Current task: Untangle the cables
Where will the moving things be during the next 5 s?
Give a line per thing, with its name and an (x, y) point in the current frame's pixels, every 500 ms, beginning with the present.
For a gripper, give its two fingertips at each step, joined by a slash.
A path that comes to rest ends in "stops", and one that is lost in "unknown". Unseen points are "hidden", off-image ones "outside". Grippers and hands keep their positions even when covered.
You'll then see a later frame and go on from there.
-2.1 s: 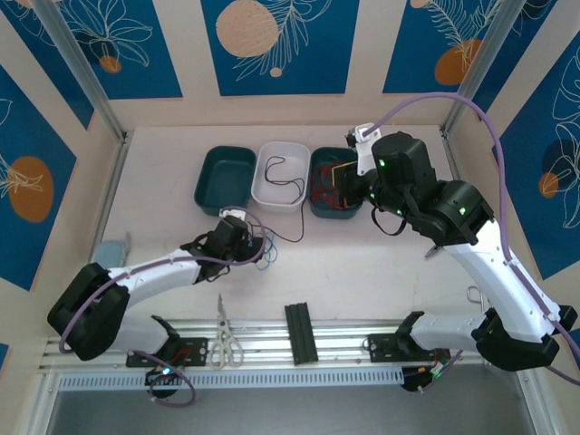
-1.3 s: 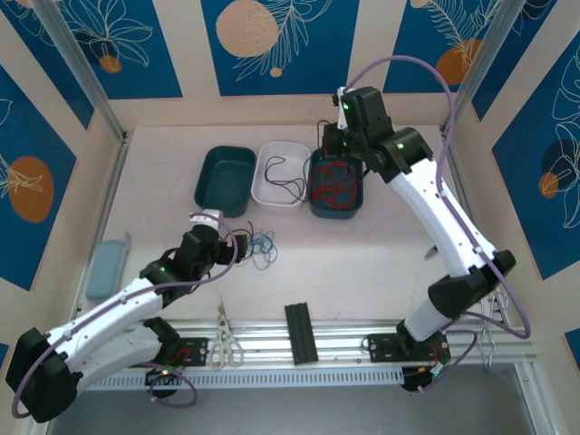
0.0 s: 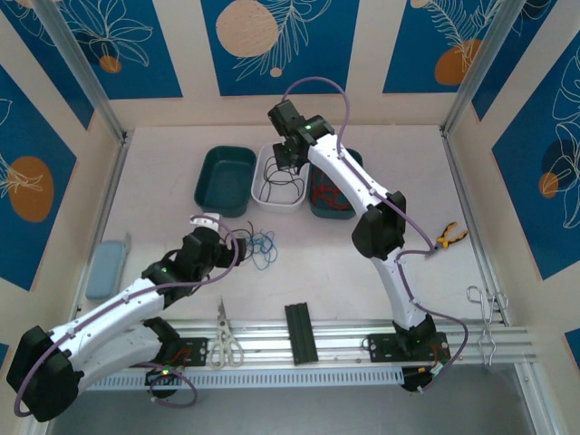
robot's left gripper: (205, 238)/(238, 240) (206, 240)/(238, 242) (208, 240)/(240, 242) (208, 240)/(240, 242) (208, 241)/(240, 243) (203, 243)/(234, 241) (196, 255)/(222, 246) (204, 248)/(225, 241) (215, 250)/(230, 245) (220, 251)/(229, 249) (222, 250)/(223, 250)
robot's right gripper: (292, 160)/(292, 160) (285, 171)/(285, 171) (286, 173)/(286, 173) (288, 168)/(294, 167) (294, 152)/(304, 150) (280, 166)/(291, 163) (265, 214)/(278, 209) (256, 229)/(274, 225) (257, 240)/(274, 237) (262, 245)/(277, 242) (272, 245)/(285, 243)

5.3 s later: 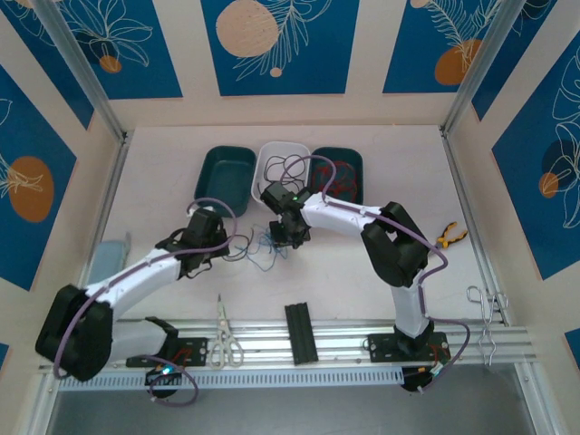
black cable: (234, 245) (217, 229) (197, 210) (171, 188) (158, 181) (166, 176) (166, 154) (243, 144) (274, 157) (280, 166) (282, 174)
blue cable: (261, 250) (263, 250) (264, 248) (266, 242) (278, 240) (306, 240) (334, 247) stops
blue cable: (273, 243) (277, 242) (281, 243) (284, 245) (297, 244) (328, 246) (349, 249) (347, 247) stops
robot's left gripper: (219, 242)/(219, 242) (199, 224)/(199, 224) (176, 195)/(176, 195) (142, 169)/(142, 169) (124, 155)/(125, 155) (125, 143)/(125, 142) (149, 126)/(149, 126) (241, 112)/(242, 112) (269, 126)/(270, 126) (277, 146)/(278, 146) (284, 164)/(287, 166)
robot's right gripper: (282, 243)/(290, 242) (289, 242)/(295, 241) (292, 242)/(297, 241) (299, 245)/(299, 245) (318, 242)/(318, 242) (353, 247)/(353, 247) (369, 244)/(369, 244) (363, 243)/(364, 243) (360, 240)/(360, 240) stops

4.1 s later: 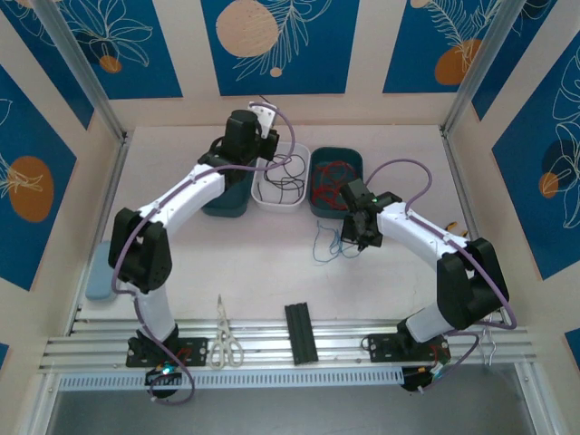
black cable: (279, 160) (281, 168) (282, 176) (284, 183) stops
robot's left gripper: (272, 131)/(272, 132) (278, 150)/(279, 150) (285, 167)/(288, 169) (277, 166)/(295, 173) (261, 148)/(291, 158) (241, 181)/(271, 187) (266, 228)/(292, 232) (310, 246)/(324, 251) (314, 252)/(318, 253) (315, 252)/(316, 252) (309, 250)/(310, 250)
robot's right gripper: (358, 240)/(359, 240) (358, 239)/(358, 239) (357, 239)/(357, 239) (356, 240)/(357, 240) (355, 238)/(361, 240) (350, 237)/(365, 241) (353, 246)/(380, 257) (359, 252)/(387, 270) (358, 252)/(382, 268) (353, 261)/(367, 268) (352, 262)/(363, 267)

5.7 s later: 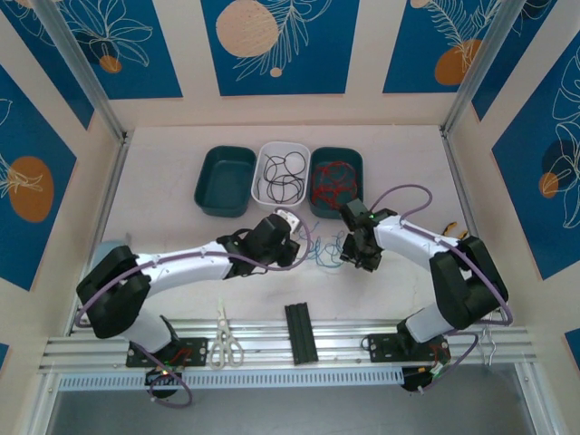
blue cable: (314, 247) (309, 247) (294, 246) (279, 245) (266, 243) (251, 243) (245, 243) (248, 239) (251, 232) (247, 227) (207, 218)
blue cable: (333, 252) (325, 253) (319, 255) (313, 257) (309, 258) (286, 258) (270, 259) (282, 256) (304, 252) (326, 252) (251, 258)
robot's left gripper: (294, 247)/(295, 247) (288, 247)/(288, 247) (286, 244)/(286, 244) (253, 231)/(253, 231) (223, 228)/(224, 229) (218, 229)/(218, 229) (225, 227)/(226, 227) (225, 227)/(226, 227) (211, 217)/(212, 218) (190, 205)/(191, 206) (165, 188)/(165, 188)
robot's right gripper: (351, 260)/(364, 265) (324, 239)/(351, 244) (317, 252)/(343, 256) (329, 252)/(348, 257) (346, 254)/(361, 259) (355, 248)/(369, 253) (294, 242)/(308, 243) (269, 251)/(279, 250) (306, 252)/(306, 252) (355, 255)/(355, 255) (366, 258)/(366, 258)

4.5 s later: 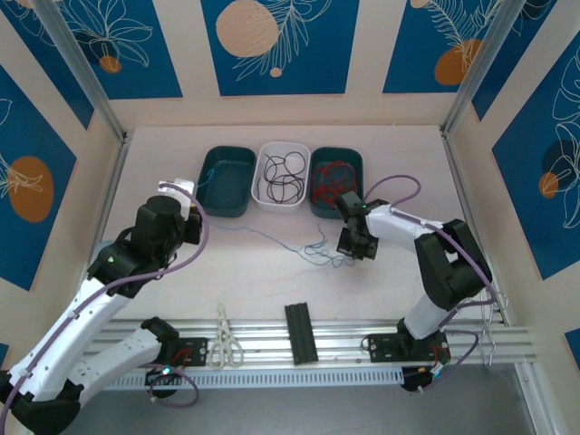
blue cable: (247, 227) (207, 218) (208, 200) (246, 177) (246, 173) (246, 173) (246, 172) (229, 176) (212, 179) (192, 169) (230, 117)
blue cable: (326, 252) (251, 258) (231, 258) (264, 245) (268, 234) (268, 233) stops
robot's left gripper: (190, 206)/(191, 206) (165, 188)/(165, 189) (191, 161)/(192, 162) (234, 139)/(235, 140) (226, 139)/(227, 139) (228, 140)/(228, 140) (225, 142)/(226, 142) (170, 150)/(170, 151) (166, 151)/(167, 151) (179, 138)/(179, 138) (183, 83)/(184, 83)
robot's right gripper: (354, 255)/(355, 255) (366, 258)/(367, 258) (315, 237)/(330, 238) (266, 233)/(284, 227) (264, 230)/(281, 225) (263, 231)/(279, 227) (271, 232)/(276, 231) (310, 242)/(311, 242) (338, 241)/(344, 243) (322, 244)/(344, 244) (326, 235)/(357, 237)

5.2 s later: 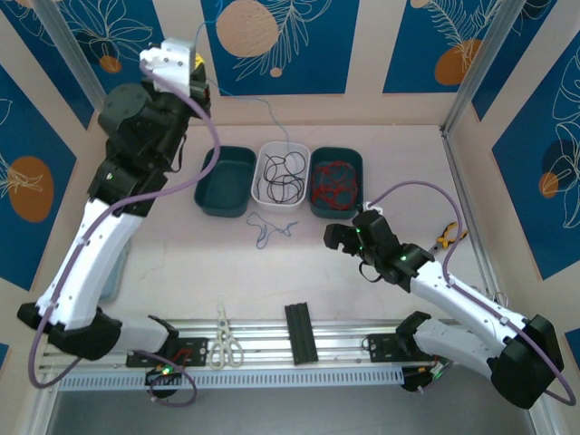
blue cable: (245, 96) (202, 107) (224, 116) (223, 149) (227, 168) (227, 175) stops
robot's left gripper: (194, 56)/(195, 57) (194, 42)/(195, 42) (195, 73)/(196, 73) (208, 112)/(209, 113) (223, 152)/(223, 152) (224, 169)/(224, 169) (220, 180)/(227, 182) (209, 169)/(231, 176) (204, 194)/(234, 195) (191, 221)/(221, 213) (188, 221)/(218, 213)
robot's right gripper: (333, 231)/(364, 235) (338, 230)/(369, 236) (337, 231)/(368, 237) (337, 231)/(368, 238) (338, 233)/(369, 241) (337, 232)/(368, 239) (335, 234)/(367, 241) (334, 233)/(365, 240) (327, 233)/(356, 238) (284, 226)/(301, 222) (265, 224)/(275, 219)

